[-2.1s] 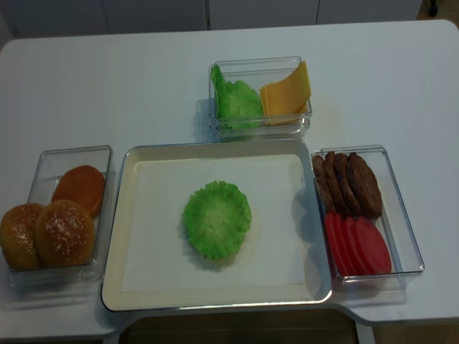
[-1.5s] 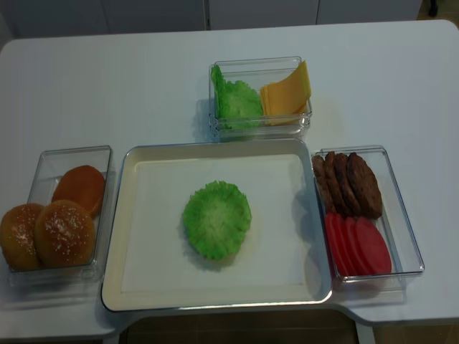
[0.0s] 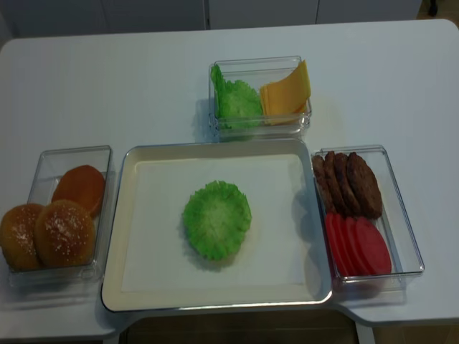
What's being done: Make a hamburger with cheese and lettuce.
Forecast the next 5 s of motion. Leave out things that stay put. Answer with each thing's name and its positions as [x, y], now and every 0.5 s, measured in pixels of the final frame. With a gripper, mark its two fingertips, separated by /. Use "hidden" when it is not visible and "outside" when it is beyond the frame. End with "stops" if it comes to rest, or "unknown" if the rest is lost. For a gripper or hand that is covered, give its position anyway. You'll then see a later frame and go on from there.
black robot gripper: outside outside [410, 183]/[416, 183] [359, 218]/[366, 218] [334, 236]/[349, 232] [323, 243]/[341, 236] [323, 241]/[341, 234] [323, 241]/[341, 233] [324, 240]/[341, 233] [328, 236]/[340, 231] [332, 232]/[340, 229]

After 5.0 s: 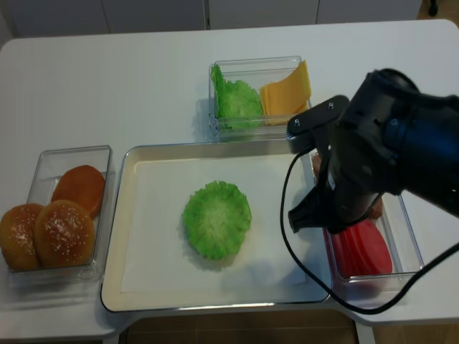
red tomato slice: [340, 239] [339, 201] [324, 169] [254, 190] [237, 196] [233, 198] [232, 200] [229, 204] [225, 212] [220, 218] [219, 217]
black robot gripper: [333, 232]/[340, 229] [334, 187]/[343, 185] [322, 151]/[331, 150] [244, 185]/[252, 180] [223, 196]/[231, 189] [218, 199]/[227, 191] [214, 205]/[223, 196] [208, 213]/[223, 198] [200, 225]/[227, 197] [195, 226]/[230, 189] [241, 165]/[279, 140]

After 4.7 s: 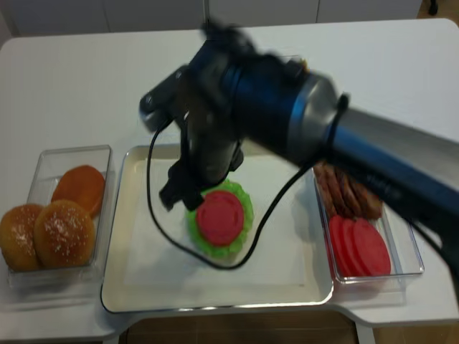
black robot gripper: [192, 208]/[234, 169] [279, 131]/[314, 117] [354, 141]/[389, 136] [418, 194]/[455, 192] outside outside outside outside outside outside outside

